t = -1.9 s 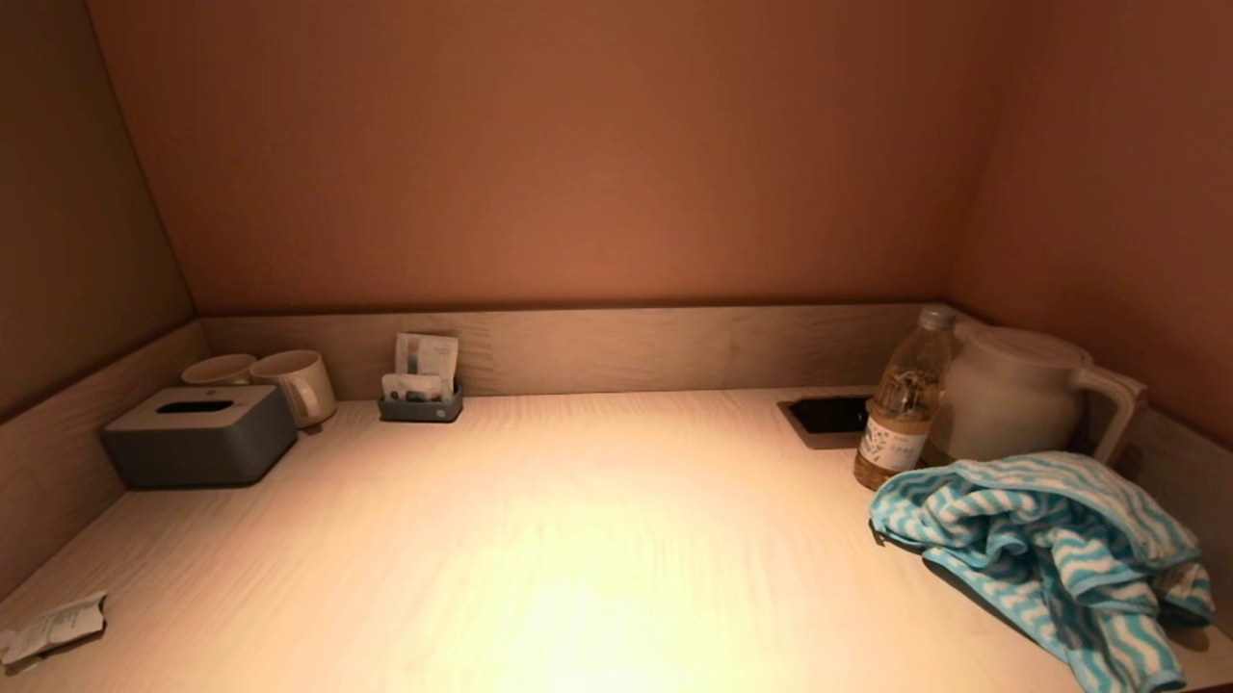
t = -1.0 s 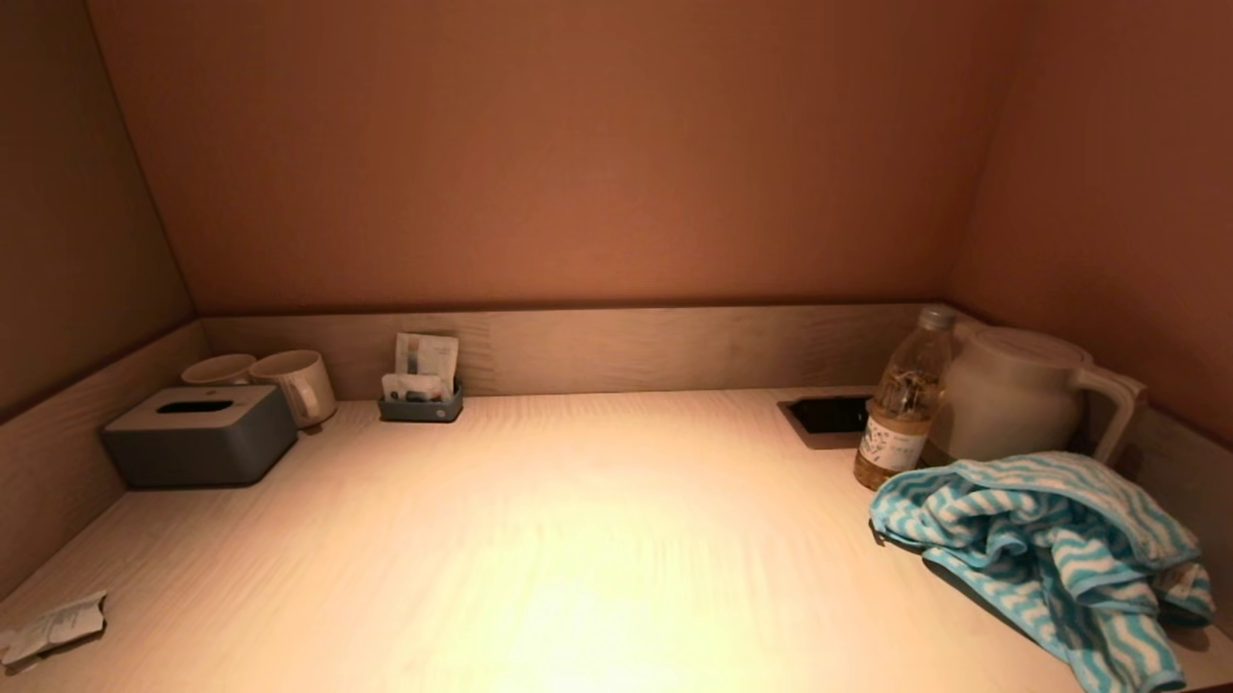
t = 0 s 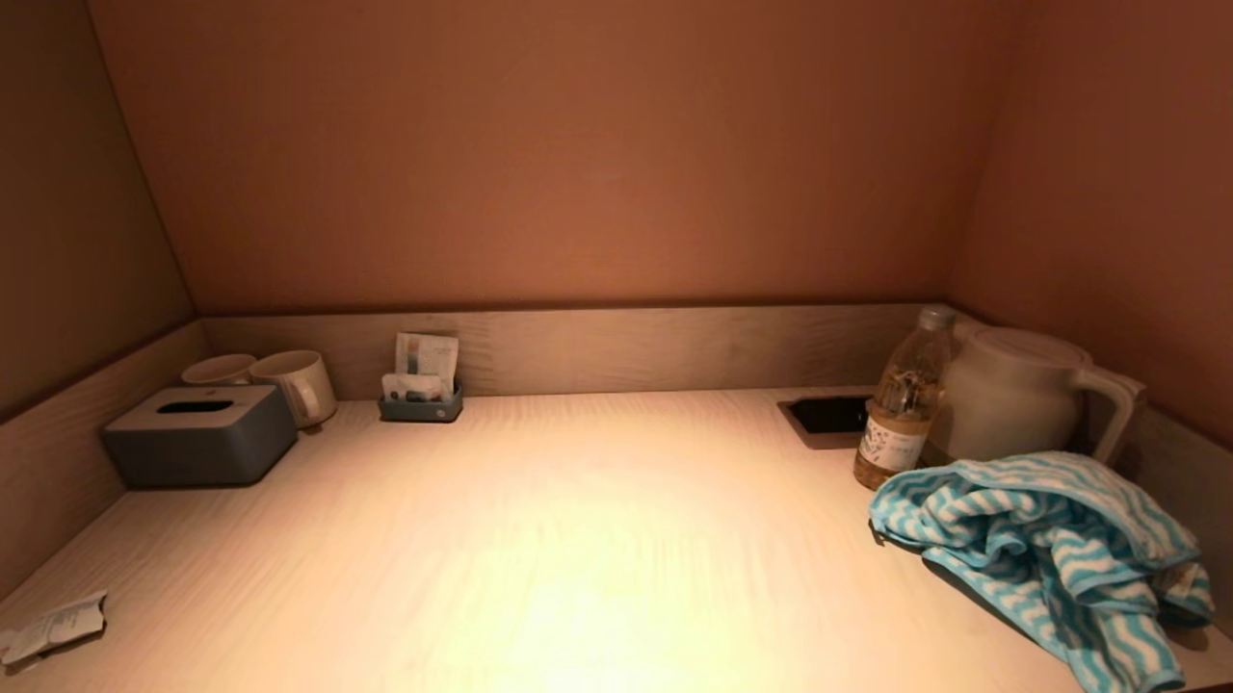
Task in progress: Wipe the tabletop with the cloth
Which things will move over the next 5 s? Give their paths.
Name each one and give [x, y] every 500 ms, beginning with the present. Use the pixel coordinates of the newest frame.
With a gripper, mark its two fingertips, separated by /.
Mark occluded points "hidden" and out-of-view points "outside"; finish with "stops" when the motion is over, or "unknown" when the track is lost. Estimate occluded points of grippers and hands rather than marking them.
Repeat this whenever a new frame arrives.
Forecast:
blue and white wavy-striped cloth: [1046, 549] [1046, 549] [1046, 549] [1046, 549] [1047, 550] [1049, 554] [1051, 557] [1043, 550] [1007, 525] [937, 480] [835, 471]
robot's right gripper: outside [1095, 439]/[1096, 439] [1064, 461]/[1065, 461] [1031, 463]/[1106, 471] [1009, 488]/[1122, 501] [975, 515]/[1091, 535] [960, 523]/[1072, 547] [988, 526]/[1038, 537] [1009, 486]/[1013, 487] [954, 435]/[957, 435] [854, 424]/[858, 423]

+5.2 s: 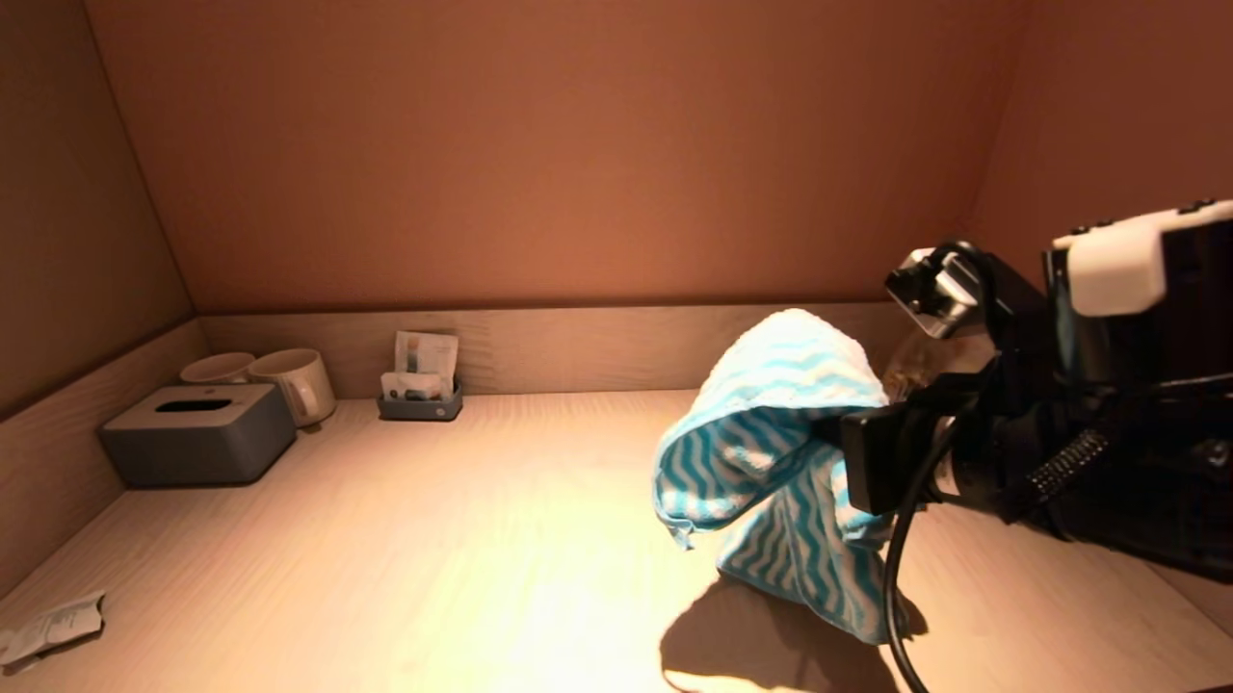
blue and white wavy-striped cloth: [794, 468] [675, 470] [621, 513] [586, 553] [590, 556] [638, 539] [683, 568] [628, 574] [545, 566] [652, 538] [640, 616]
robot's right gripper: [812, 416]/[815, 415] [695, 422]/[699, 421] [600, 473]/[603, 472] [578, 519]/[580, 517] [563, 557]/[565, 556] [640, 535]/[642, 534] [683, 579]/[686, 577] [600, 621]/[603, 619] [561, 561]/[563, 560] [659, 550]/[661, 549] [626, 617]/[629, 615]

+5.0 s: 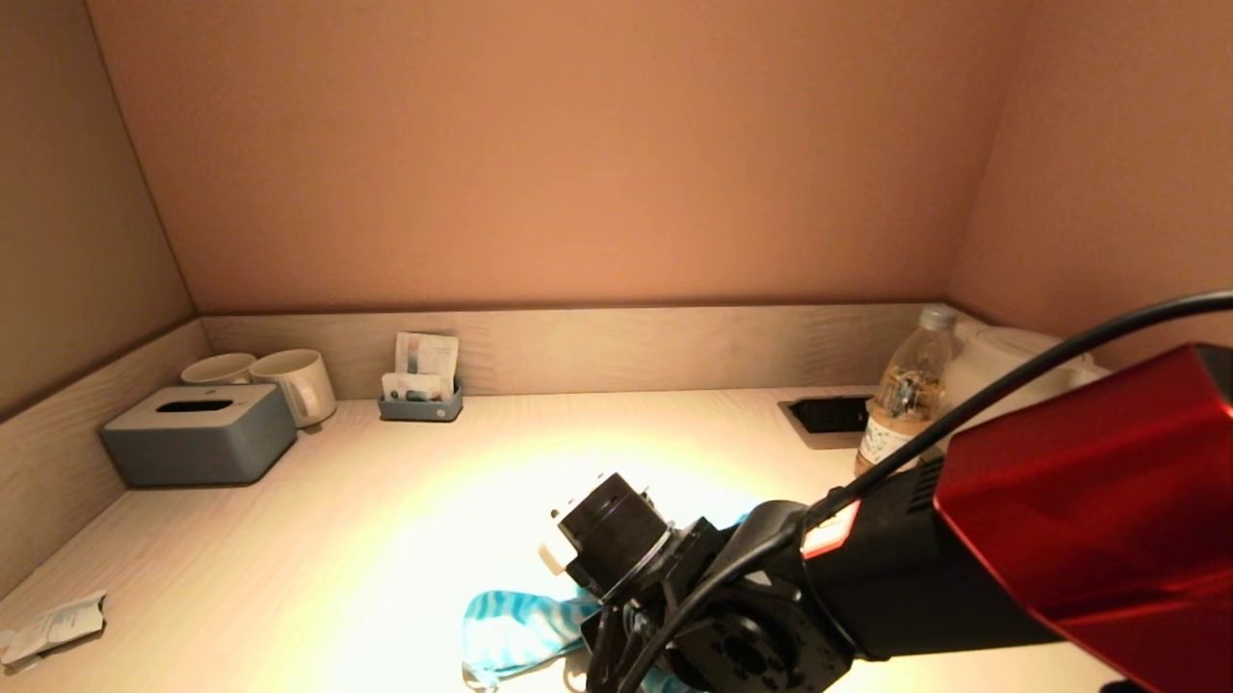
blue and white wavy-striped cloth: [640, 616] [570, 598] [621, 554] [707, 545] [863, 497] [997, 462] [1034, 482] stops
robot's right gripper: [626, 617]/[629, 615] [556, 577]/[558, 575] [624, 534]/[626, 532] [681, 488]/[684, 487] [862, 414]/[865, 414] [1026, 412]/[1030, 412] [1062, 432]/[1066, 433] [1059, 447]/[1063, 448] [1056, 449]/[1060, 450] [1054, 436]/[1058, 437] [1060, 446]/[1064, 447]

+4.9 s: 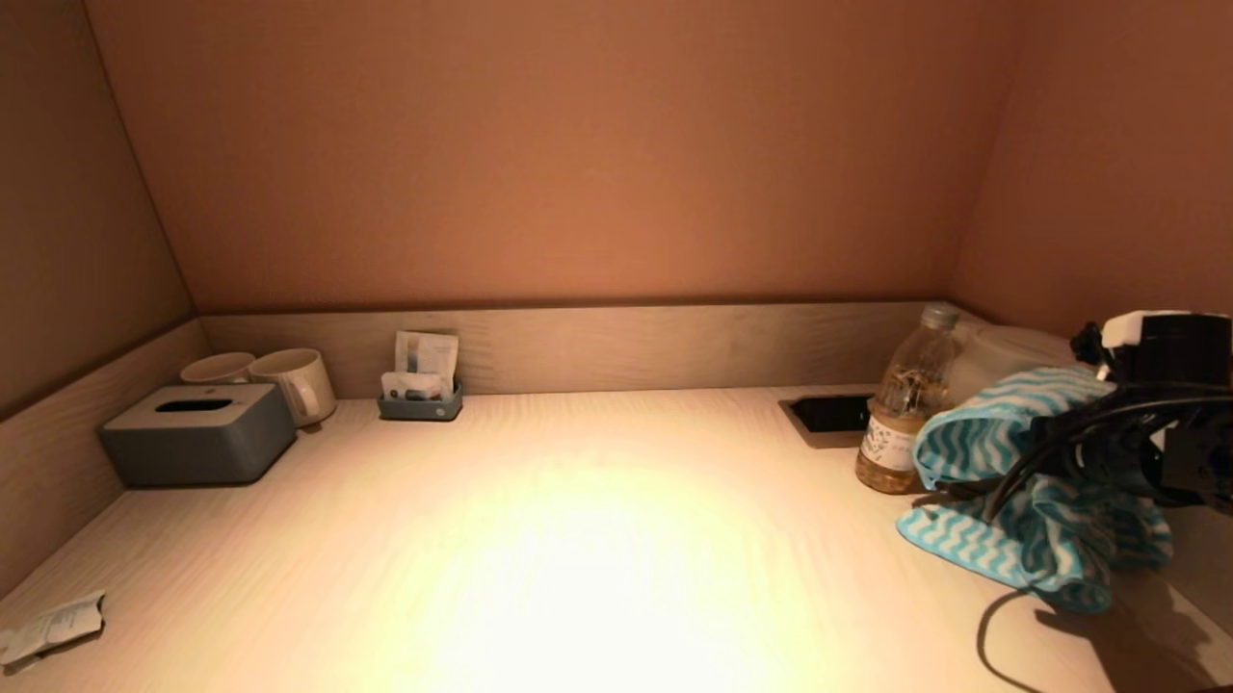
robot's right gripper: [1059, 441]/[1062, 441] [1052, 458]/[1076, 461] [1027, 466]/[1114, 477] [1024, 502]/[1139, 508] [1022, 508]/[1149, 509] [1061, 474]/[1213, 472] [1139, 451]/outside outside outside outside outside

